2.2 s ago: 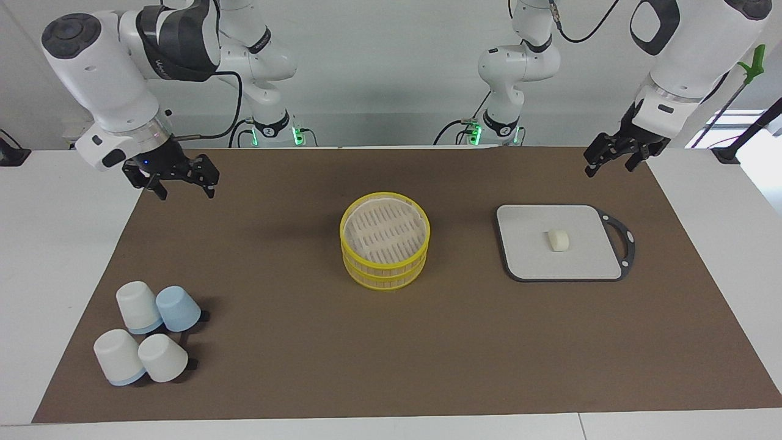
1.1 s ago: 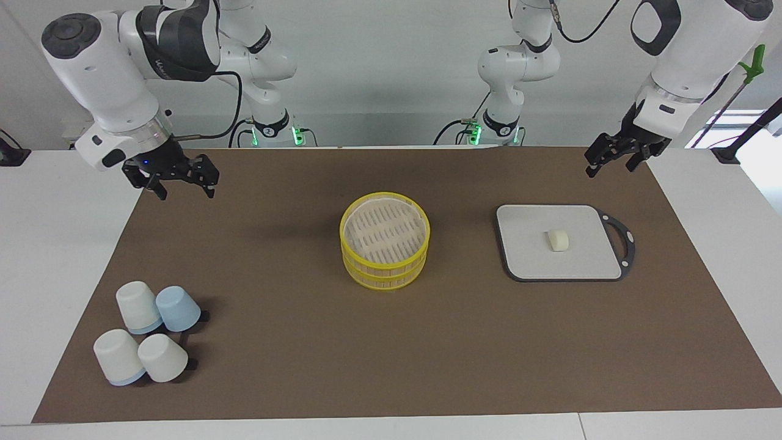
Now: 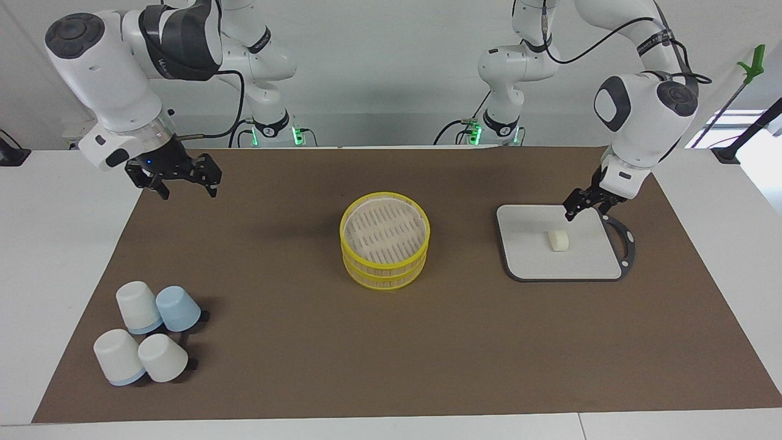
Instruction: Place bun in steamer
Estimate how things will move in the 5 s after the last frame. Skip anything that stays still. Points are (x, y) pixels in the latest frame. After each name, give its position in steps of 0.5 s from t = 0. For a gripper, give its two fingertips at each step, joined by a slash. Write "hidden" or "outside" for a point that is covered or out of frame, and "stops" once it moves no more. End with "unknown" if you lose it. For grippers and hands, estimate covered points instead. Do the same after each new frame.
small white bun: (558, 241) (558, 241) (558, 241) (558, 241) (558, 241) (559, 242) (565, 240) (573, 237) (576, 234) (570, 234) (562, 233)
yellow-rimmed steamer lid: (385, 232) (385, 232) (385, 232) (385, 232) (385, 232) (385, 232) (385, 232) (385, 232) (384, 232) (382, 227) (372, 216)
robot's left gripper: (570, 219)/(601, 212) (559, 233)/(588, 226) (557, 237)/(586, 230) (553, 242)/(581, 235) (546, 246)/(572, 240) (552, 246)/(559, 244) (558, 243)/(566, 241) (564, 240)/(572, 238) (565, 238)/(574, 236) (562, 237)/(570, 235) (551, 238)/(560, 235)
robot's right gripper: (168, 196)/(212, 195) (201, 191)/(244, 189) (315, 174)/(355, 175) (378, 188)/(415, 189) (401, 202)/(435, 206) (410, 217)/(443, 221) (410, 224)/(442, 227) (408, 226)/(438, 229) (417, 230)/(428, 230) (419, 225)/(423, 225) (415, 215)/(419, 215)

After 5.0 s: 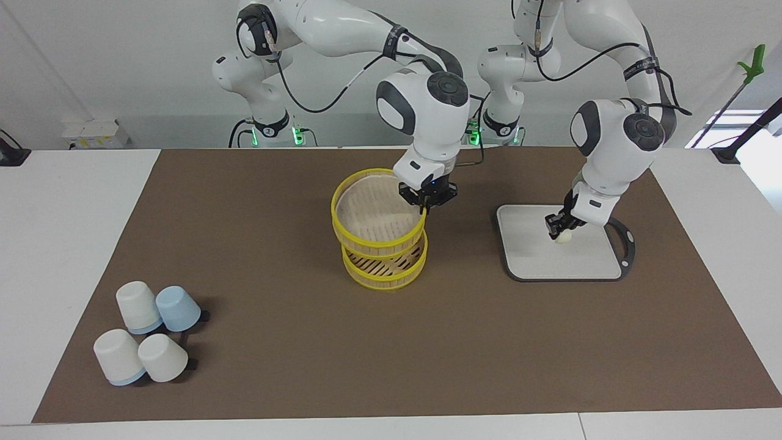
small white bun: (563, 233) (531, 231) (487, 227) (428, 225) (390, 240) (391, 247) (390, 247) (389, 247) (388, 246) (387, 243) hidden
yellow-rimmed steamer lid: (379, 214) (306, 237) (227, 260) (222, 260) (223, 259) (220, 260) (216, 260) (217, 261) (240, 255) (299, 236) (362, 222)
robot's left gripper: (552, 238)/(561, 235) (531, 235)/(541, 232) (472, 230)/(482, 227) (391, 225)/(401, 221) (382, 245)/(392, 241) (382, 252)/(393, 248) (380, 251)/(394, 245) (372, 254)/(401, 241) (428, 243)/(456, 225) (545, 223)/(573, 206) (610, 192)/(641, 180)
robot's right gripper: (420, 214)/(423, 214) (346, 230)/(350, 230) (279, 250)/(283, 250) (275, 249)/(279, 248) (275, 249)/(279, 249) (270, 250)/(274, 250) (269, 250)/(273, 250) (269, 250)/(273, 250) (278, 252)/(282, 252) (361, 229)/(365, 229) (420, 230)/(423, 230)

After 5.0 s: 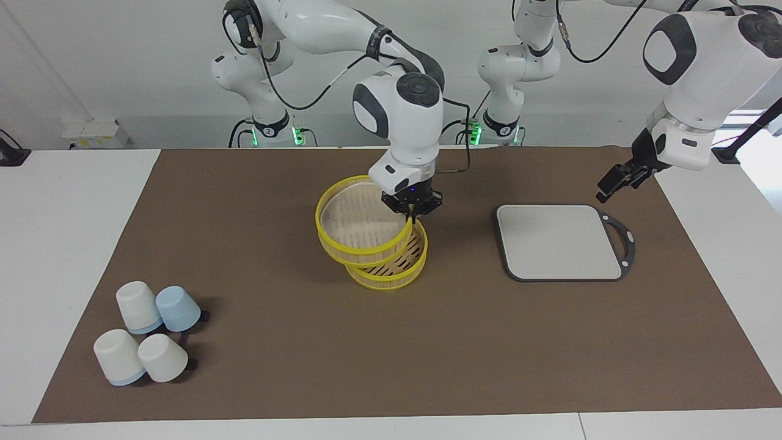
yellow-rimmed steamer lid: (364, 221) (384, 231) stops
robot's left gripper: (610, 191)/(641, 180) (608, 183)/(639, 172) (597, 176)/(630, 168) (599, 176)/(632, 169) (596, 180)/(631, 173) stops
robot's right gripper: (420, 230)/(424, 231) (426, 236)/(429, 237) (425, 239)/(429, 240) (424, 242)/(428, 242) (425, 240)/(428, 241) (425, 238)/(428, 239) (424, 239)/(428, 239) (417, 237)/(434, 238) (395, 221)/(433, 222) (276, 218)/(321, 215) (210, 206)/(253, 204)

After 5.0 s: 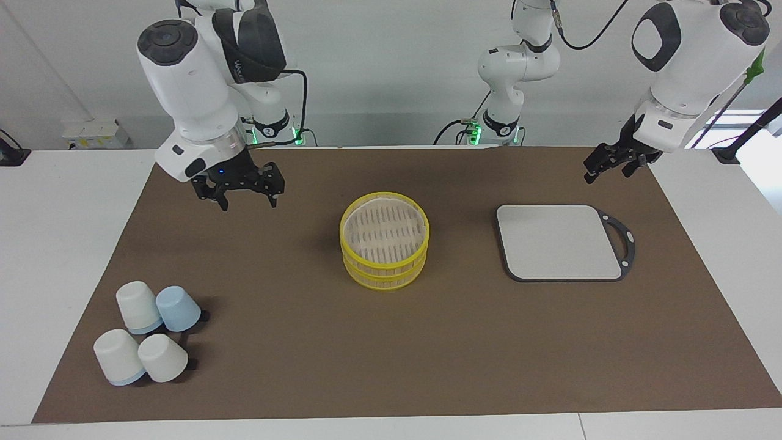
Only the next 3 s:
robot's right gripper: (208, 206)/(251, 204) (173, 203)/(216, 204) (174, 195)/(217, 196) (168, 192)/(211, 194) stops

